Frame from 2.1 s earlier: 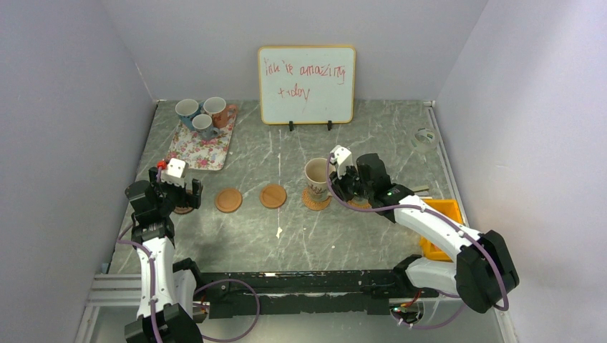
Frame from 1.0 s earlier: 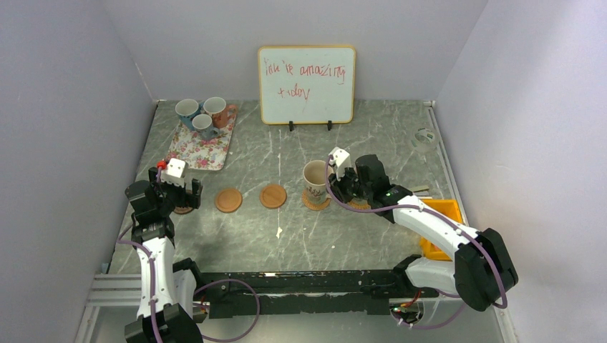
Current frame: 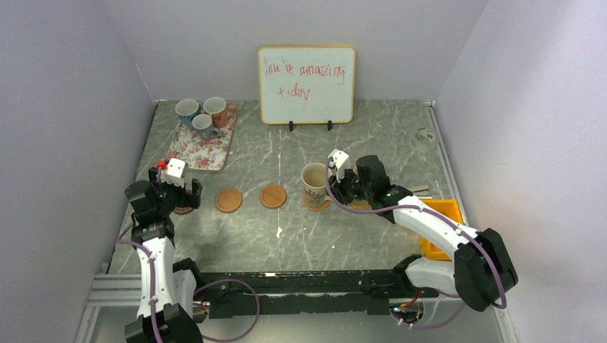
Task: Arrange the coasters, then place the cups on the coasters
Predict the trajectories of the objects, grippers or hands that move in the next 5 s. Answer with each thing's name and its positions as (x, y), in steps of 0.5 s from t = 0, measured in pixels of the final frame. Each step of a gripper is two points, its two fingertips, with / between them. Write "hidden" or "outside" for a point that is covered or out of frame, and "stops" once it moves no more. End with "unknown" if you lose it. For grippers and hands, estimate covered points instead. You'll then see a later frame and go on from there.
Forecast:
robot's right gripper: (327, 191)/(330, 188) (327, 191)/(330, 187) (326, 191)/(330, 185) (325, 190)/(330, 183) (325, 189)/(331, 182) (327, 188)/(333, 180) (329, 190)/(335, 181) (327, 190)/(337, 175) (328, 186)/(342, 165) (336, 171)/(357, 150) (340, 168)/(362, 147)

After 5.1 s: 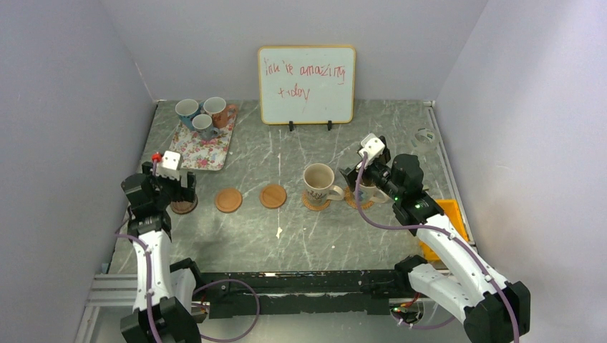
blue mug with white interior: (189, 114) (189, 114) (189, 114) (189, 114) (189, 114) (189, 114) (189, 114) (189, 114) (181, 116) (170, 117) (173, 124)
robot's left gripper: (167, 174)/(195, 180) (165, 136)/(193, 142) (173, 101)/(200, 107) (172, 113)/(196, 117) (171, 105)/(195, 109) (166, 97)/(188, 98) (169, 109)/(186, 108) (169, 110)/(177, 109) (170, 111)/(171, 110) (156, 115)/(158, 114) (154, 119)/(155, 119)

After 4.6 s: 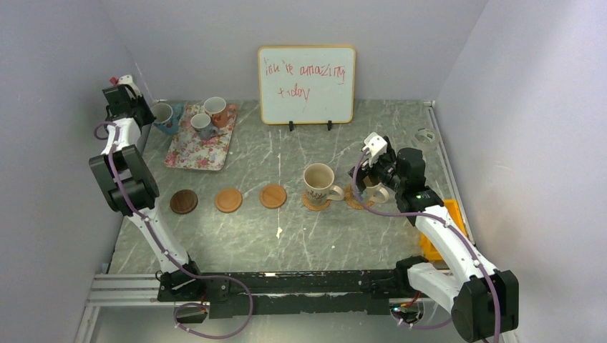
blue mug with white interior: (167, 117) (174, 125) (197, 149) (228, 189) (243, 209) (247, 214) (251, 219) (248, 220) stops
robot's left gripper: (152, 115)/(154, 115) (156, 119)/(158, 119) (184, 138)/(186, 139) (226, 178)/(227, 179) (249, 200)/(250, 202) (250, 196)/(256, 218) (204, 160)/(223, 181) (175, 177)/(200, 188) (172, 171)/(198, 181) (173, 172)/(199, 183) (176, 176)/(201, 187)
robot's right gripper: (349, 171)/(369, 151) (349, 171)/(369, 151) (346, 173)/(366, 152) (339, 188)/(353, 163) (325, 202)/(331, 172) (305, 225)/(304, 195) (276, 239)/(278, 209) (255, 240)/(264, 215) (255, 225)/(260, 216) (256, 224)/(259, 217) (257, 224)/(259, 221)

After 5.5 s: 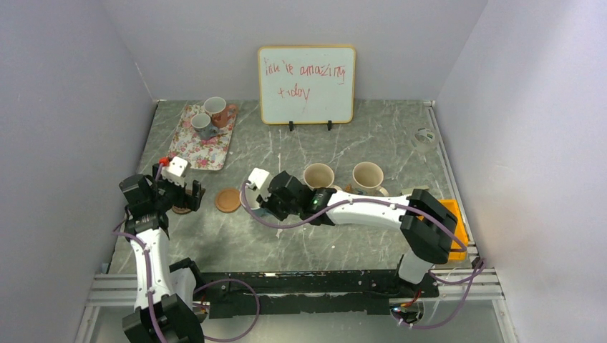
blue mug with white interior: (258, 200) (262, 195) (266, 190) (267, 189) stops
robot's right gripper: (266, 209)/(268, 206) (272, 199)/(274, 196) (276, 194)/(278, 191) (278, 196)/(280, 193) (278, 198)/(280, 195) (279, 197)/(281, 194) (280, 196)/(282, 193) (279, 197)/(282, 192) (277, 198)/(283, 189) (275, 199)/(285, 186) (271, 197)/(286, 176)

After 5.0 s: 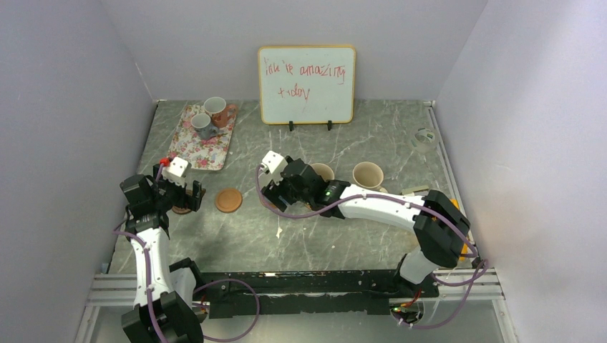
robot's left gripper: (180, 178)/(205, 190) (178, 178)/(203, 189) (168, 161)/(195, 173) (182, 127)/(208, 137) (209, 98)/(233, 108) (220, 94)/(242, 105) (232, 94)/(252, 107) (237, 103)/(255, 117) (239, 107)/(257, 120) (233, 113)/(252, 126) (223, 110)/(244, 123)
robot's right gripper: (271, 197)/(286, 176) (273, 184)/(291, 160) (303, 168)/(318, 141) (319, 183)/(332, 155) (326, 179)/(339, 154) stops

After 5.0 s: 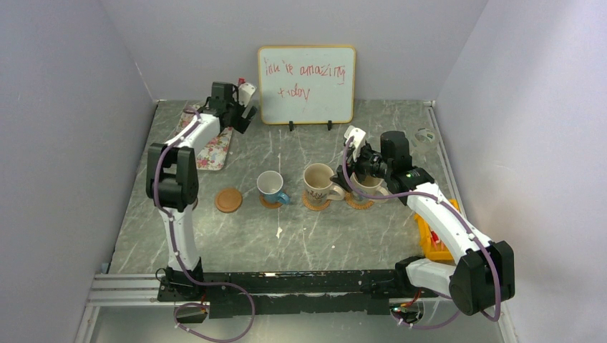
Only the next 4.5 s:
robot's left gripper: (224, 111)/(245, 124) (218, 108)/(240, 121) (220, 121)/(240, 133) (217, 126)/(237, 138) (200, 132)/(221, 143) (191, 133)/(213, 143) (201, 125)/(223, 132) (214, 108)/(238, 116) (207, 110)/(231, 116) (204, 110)/(227, 115)

